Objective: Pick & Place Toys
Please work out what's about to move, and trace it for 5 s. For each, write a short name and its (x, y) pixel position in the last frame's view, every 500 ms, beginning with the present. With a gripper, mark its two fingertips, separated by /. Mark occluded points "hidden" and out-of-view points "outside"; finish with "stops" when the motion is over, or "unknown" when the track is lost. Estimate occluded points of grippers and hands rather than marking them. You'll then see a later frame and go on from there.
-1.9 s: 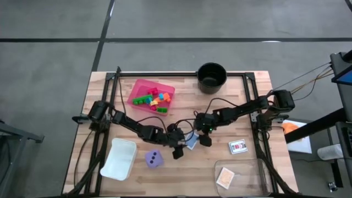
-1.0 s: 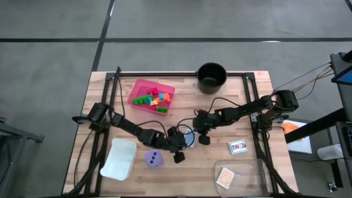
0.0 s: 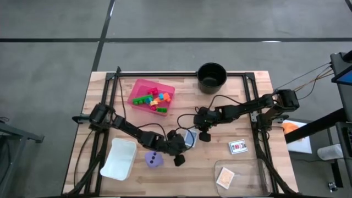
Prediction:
blue patterned card deck: (190, 139) (191, 138) (191, 138) (194, 141) (200, 148) (201, 150) (202, 150) (201, 148) (200, 145) (200, 142) (200, 142)
robot's left gripper: (187, 148)/(187, 148) (188, 144)/(188, 144) (186, 145)/(186, 145) (186, 145)/(186, 145) (184, 146)/(184, 146) (188, 148)/(188, 148) (194, 150)/(194, 150) (194, 148)/(194, 148) (191, 145)/(191, 145) (190, 145)/(190, 145) (193, 145)/(193, 145)
robot's right gripper: (195, 128)/(195, 128) (195, 128)/(195, 127) (195, 127)/(195, 127) (198, 131)/(198, 123) (197, 133)/(196, 125) (200, 143)/(198, 133) (197, 146)/(196, 136) (201, 147)/(200, 137) (207, 144)/(206, 134) (208, 145)/(207, 135) (207, 146)/(207, 137)

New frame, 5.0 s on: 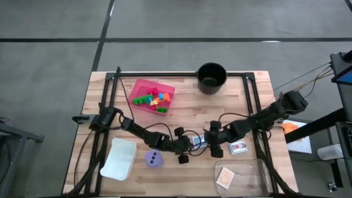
robot's right gripper: (207, 146)/(207, 137) (208, 144)/(208, 135) (208, 144)/(208, 135) (210, 143)/(210, 134) (209, 143)/(210, 134) (207, 141)/(208, 133) (207, 139)/(209, 133) (203, 143)/(204, 136) (203, 145)/(204, 138) (205, 144)/(206, 138) (202, 146)/(203, 140)

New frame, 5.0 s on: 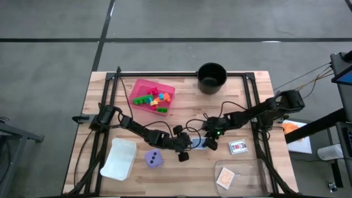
blue patterned card deck: (199, 144) (199, 145) (198, 145) (199, 150) (206, 160) (220, 167) (230, 171) stops
robot's left gripper: (191, 143)/(191, 143) (191, 143)/(191, 143) (194, 149)/(194, 149) (188, 147)/(188, 147) (181, 144)/(181, 144) stops
robot's right gripper: (202, 146)/(203, 140) (202, 144)/(202, 142) (201, 143)/(201, 141) (202, 148)/(202, 146) (211, 160)/(210, 158) (234, 165)/(232, 163) (235, 171)/(234, 169) (233, 173)/(230, 165) (231, 153)/(230, 145) (236, 143)/(236, 143) (236, 143)/(236, 143)

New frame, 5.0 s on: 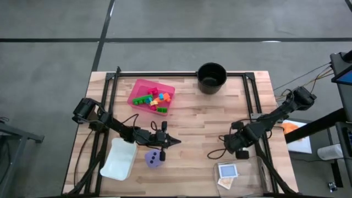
white and blue playing card box: (238, 147) (233, 146) (224, 143) (224, 143) (219, 142) (208, 139) (208, 139) (207, 139) (197, 136) (188, 135) (188, 134)
robot's right gripper: (236, 143)/(236, 143) (231, 142)/(231, 142) (213, 133)/(213, 133) (221, 141)/(221, 141) (218, 143)/(218, 143) (193, 132)/(193, 132) (188, 135)/(188, 135) (209, 135)/(209, 135) (202, 138)/(202, 138) (184, 131)/(184, 131) (193, 131)/(193, 129)

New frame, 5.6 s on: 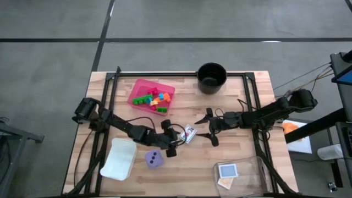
robot's left gripper: (181, 134)/(182, 141) (183, 139)/(183, 139) (183, 139)/(183, 139) (181, 142)/(181, 142) (183, 140)/(183, 140) (184, 136)/(184, 136) (183, 138)/(183, 138) stops
robot's right gripper: (196, 134)/(195, 124) (193, 135)/(192, 125) (193, 135)/(192, 125) (193, 135)/(192, 125) (194, 135)/(193, 125) (194, 135)/(193, 125) (194, 135)/(193, 125) (194, 135)/(193, 125) (196, 128)/(197, 120) (201, 127)/(202, 121) (195, 132)/(196, 127)

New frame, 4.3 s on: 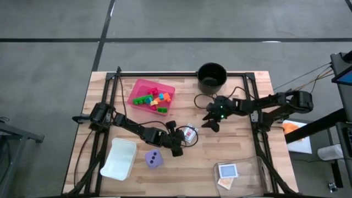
white and blue playing card box: (189, 133) (189, 133) (189, 133) (189, 134) (188, 136) (186, 135) (181, 134) (184, 139) (197, 146) (217, 161) (226, 168)
robot's left gripper: (181, 140)/(182, 140) (181, 140)/(181, 140) (181, 140)/(181, 140) (181, 140)/(181, 140) (183, 141)/(183, 141) (188, 140)/(188, 141) (180, 147)/(180, 148) (166, 135)/(166, 135) stops
robot's right gripper: (201, 126)/(202, 120) (197, 129)/(198, 124) (193, 134)/(194, 129) (193, 135)/(193, 132) (192, 135)/(192, 134) (192, 133)/(192, 131) (186, 132)/(186, 130) (185, 137)/(185, 135) (202, 145)/(201, 143) (222, 157)/(222, 155) (235, 166)/(234, 164)

